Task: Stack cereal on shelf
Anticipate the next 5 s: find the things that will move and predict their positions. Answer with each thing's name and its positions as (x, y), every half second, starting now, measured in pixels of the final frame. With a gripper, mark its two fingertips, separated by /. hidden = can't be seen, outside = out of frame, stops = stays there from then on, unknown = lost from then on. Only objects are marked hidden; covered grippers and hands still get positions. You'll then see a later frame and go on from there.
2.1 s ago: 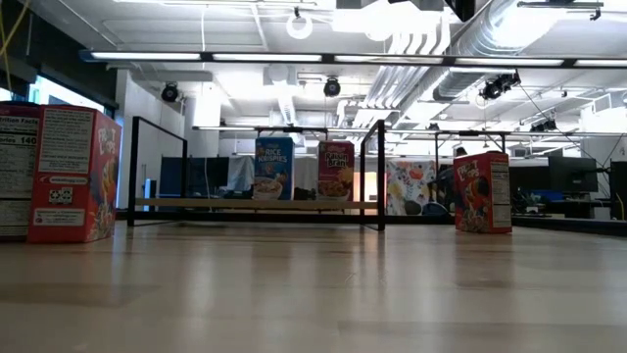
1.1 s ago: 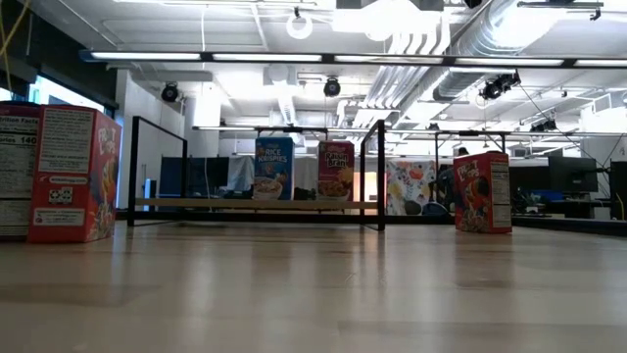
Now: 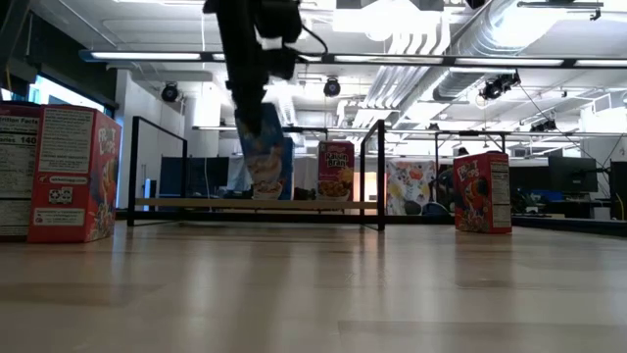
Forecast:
blue Rice Krispies box: (261, 143) (265, 150) (267, 155) (267, 161) stops
robot's left gripper: (255, 134)/(256, 135) (257, 140)/(256, 141) (260, 144)/(258, 145) (265, 143)/(262, 145) (278, 120)/(277, 123) (303, 7)/outside outside outside (50, 64)/outside (80, 96)/(20, 85) (76, 96)/outside
robot's right gripper: outside outside outside outside outside outside outside (388, 7)/(394, 19) (385, 8)/(395, 27) stops

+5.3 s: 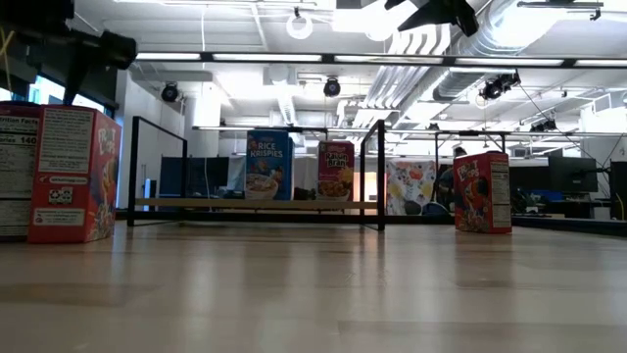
purple Raisin Bran box: (18, 171) (31, 170) (24, 171) stops
robot's left gripper: (64, 114)/outside (79, 122)/(6, 116) (87, 98)/(17, 94) (82, 123)/(12, 122) (95, 107)/(29, 105) (74, 116)/(1, 112) (85, 100)/(15, 96) (68, 111)/outside (80, 119)/(10, 117) (69, 132)/outside (65, 137)/outside
robot's right gripper: (385, 8)/(396, 28) (386, 9)/(397, 29) (388, 15)/(399, 33) (388, 15)/(400, 34) (388, 15)/(400, 34) (388, 15)/(400, 34) (388, 16)/(401, 34) (388, 16)/(401, 35) (380, 31)/(394, 48) stops

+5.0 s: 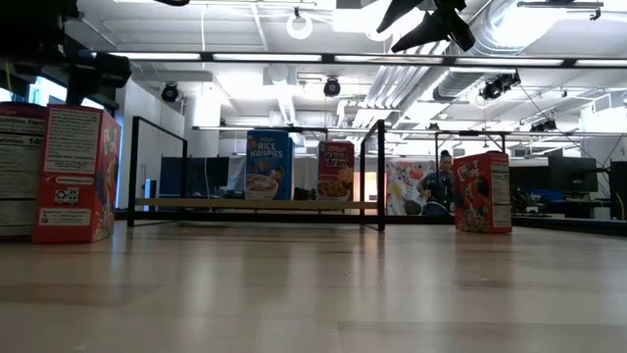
purple Raisin Bran box: (23, 171) (83, 127) (143, 84) (204, 41) (263, 42) (321, 42) (344, 44) (361, 29) (365, 23) (401, 34) (370, 74)
robot's left gripper: (65, 137)/outside (53, 135)/(6, 132) (87, 78)/(54, 76) (201, 23)/(190, 17) (287, 36)/(288, 25) (308, 26)/(312, 11) (323, 26)/(326, 11) (341, 5)/outside (342, 3)/outside outside outside
robot's right gripper: (377, 32)/(391, 49) (377, 32)/(391, 49) (377, 32)/(391, 49) (361, 0)/(373, 22) outside outside/(356, 21) (358, 20)/(352, 51) (354, 22)/(350, 50) (353, 28)/(351, 38) (399, 56)/(396, 66) (351, 66)/(355, 77)

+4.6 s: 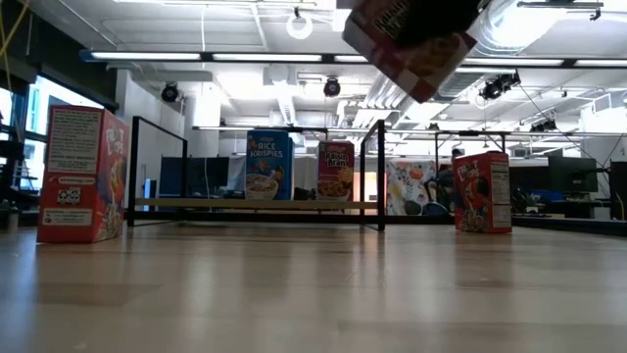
purple Raisin Bran box: (410, 36) (360, 83) (329, 126) (333, 158) (330, 161) (323, 162) stops
robot's right gripper: (400, 52)/(396, 62) (343, 86)/(349, 94) (306, 131)/(316, 132) (320, 164)/(329, 165) (320, 167)/(330, 168) (305, 172)/(327, 175) (305, 167)/(327, 170) (304, 160)/(326, 165) (310, 153)/(332, 156) (312, 137)/(332, 138) (307, 131)/(327, 134)

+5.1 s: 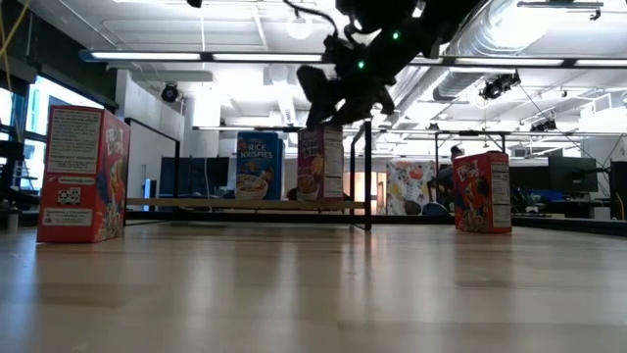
robot's right gripper: (309, 125)/(327, 127) (313, 73)/(328, 80) (343, 126)/(343, 127) (311, 160)/(311, 160) (311, 167)/(311, 167) (322, 165)/(322, 165) (319, 161)/(319, 161) (314, 163)/(314, 163) (310, 155)/(310, 155) (307, 181)/(307, 181) (322, 176)/(322, 176)

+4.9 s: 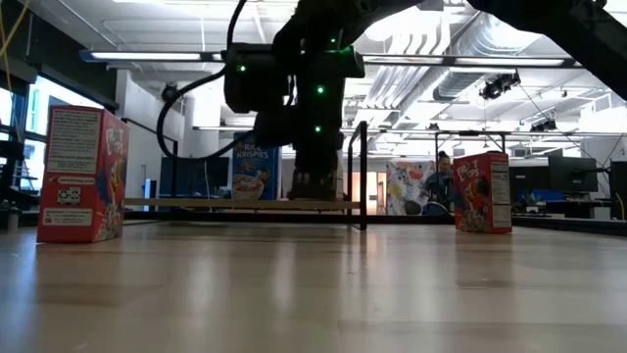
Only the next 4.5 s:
robot's left gripper: outside outside outside outside outside (125, 28)/outside (124, 84)/(48, 73) (137, 93)/(67, 89) (115, 119)/(44, 114) (142, 109)/(77, 112)
robot's right gripper: (318, 176)/(318, 176) (328, 176)/(328, 176) (330, 167)/(330, 167) (378, 88)/(378, 88) (376, 39)/(382, 54) (366, 26)/(381, 65) (371, 42)/(389, 78) (374, 50)/(393, 83) stops

